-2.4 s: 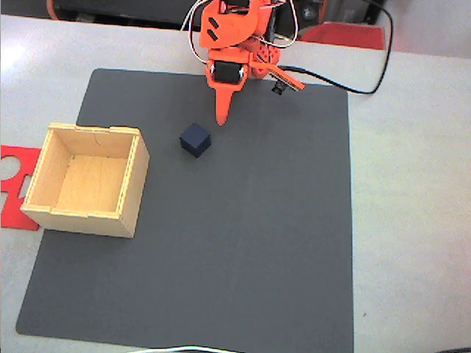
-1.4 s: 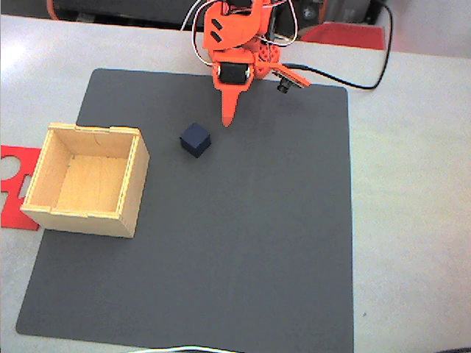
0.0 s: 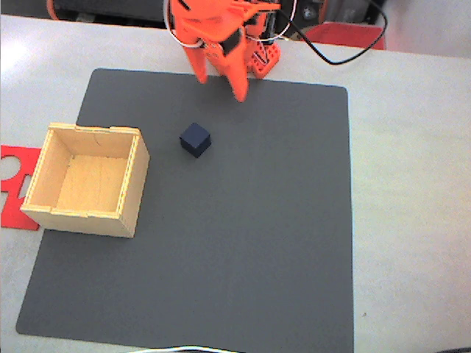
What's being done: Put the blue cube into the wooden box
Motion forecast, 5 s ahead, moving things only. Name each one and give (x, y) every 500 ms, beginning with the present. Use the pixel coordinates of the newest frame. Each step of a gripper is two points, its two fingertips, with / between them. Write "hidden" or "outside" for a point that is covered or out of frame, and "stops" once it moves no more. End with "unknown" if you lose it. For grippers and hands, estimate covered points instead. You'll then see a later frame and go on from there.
gripper: (204, 84)/(234, 102) (179, 95)/(205, 113) (192, 106)/(214, 126) (179, 55)/(183, 58) (153, 59)/(158, 65) (177, 91)/(192, 110) (177, 106)/(191, 126) (185, 114)/(199, 135) (184, 126)/(196, 147) (191, 136)/(199, 150) (199, 140)/(205, 151)

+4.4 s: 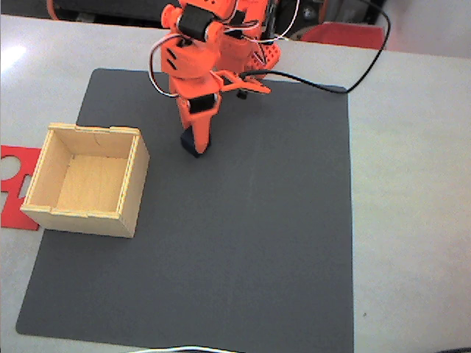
dark blue cube: (196, 140) (201, 146) (146, 101) (86, 82) (49, 117) (65, 160) (86, 182) (80, 192) (76, 201) stops
gripper: (188, 134)/(197, 151) (196, 141)/(202, 152) (180, 116)/(188, 122) (61, 64)/(58, 67) (47, 117)/(41, 123) (65, 161)/(59, 171) (86, 179)/(82, 190) (93, 177)/(86, 194) (114, 96)/(114, 96) outside (216, 57)/(216, 57)

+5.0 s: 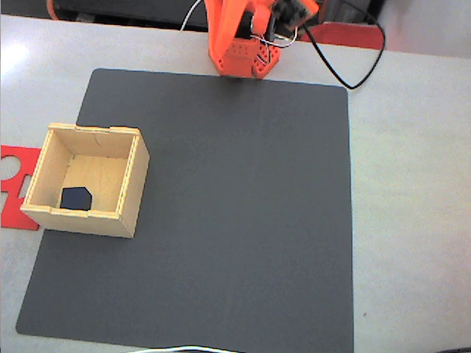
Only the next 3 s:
gripper: (216, 57)/(216, 57) (245, 115)/(245, 115) (237, 147)/(237, 147) (223, 146)/(223, 146) (223, 146)/(223, 146) (218, 145)/(218, 145) (217, 139)/(217, 139)

